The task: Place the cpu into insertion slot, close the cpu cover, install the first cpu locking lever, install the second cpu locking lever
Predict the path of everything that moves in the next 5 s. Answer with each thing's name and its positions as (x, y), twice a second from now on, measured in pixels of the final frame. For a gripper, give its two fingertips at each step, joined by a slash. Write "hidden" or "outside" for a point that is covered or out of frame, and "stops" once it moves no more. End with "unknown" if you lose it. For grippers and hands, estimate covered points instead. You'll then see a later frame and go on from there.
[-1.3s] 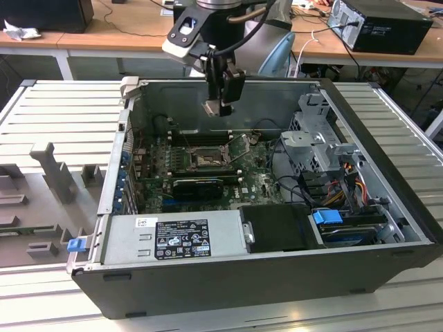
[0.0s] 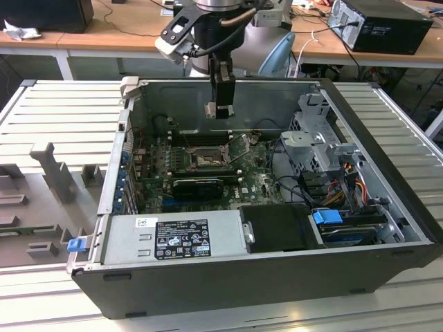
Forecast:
silver square CPU chip: (219, 110) (219, 112) (219, 113) (219, 115) (219, 117) (218, 122) (218, 128) (217, 131) (217, 135) (217, 138) (216, 141)
gripper: (221, 118)/(218, 104) (221, 120)/(219, 106) (220, 123)/(219, 109) (220, 124)/(220, 110) (219, 125)/(221, 111) (218, 131)/(220, 117) (219, 136)/(218, 121) (219, 139)/(217, 125) (218, 143)/(217, 129) (218, 148)/(216, 133) (217, 152)/(216, 138)

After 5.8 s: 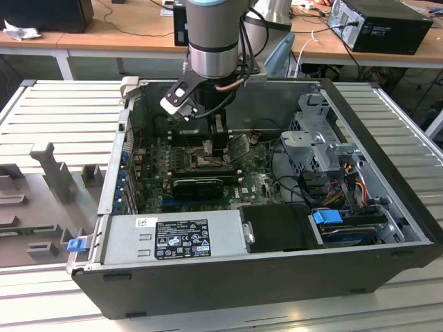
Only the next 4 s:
silver square CPU chip: (216, 147) (215, 150) (212, 153) (209, 154) stops
gripper: (217, 156)/(214, 142) (215, 159)/(213, 145) (213, 162)/(211, 148) (211, 163)/(209, 149) stops

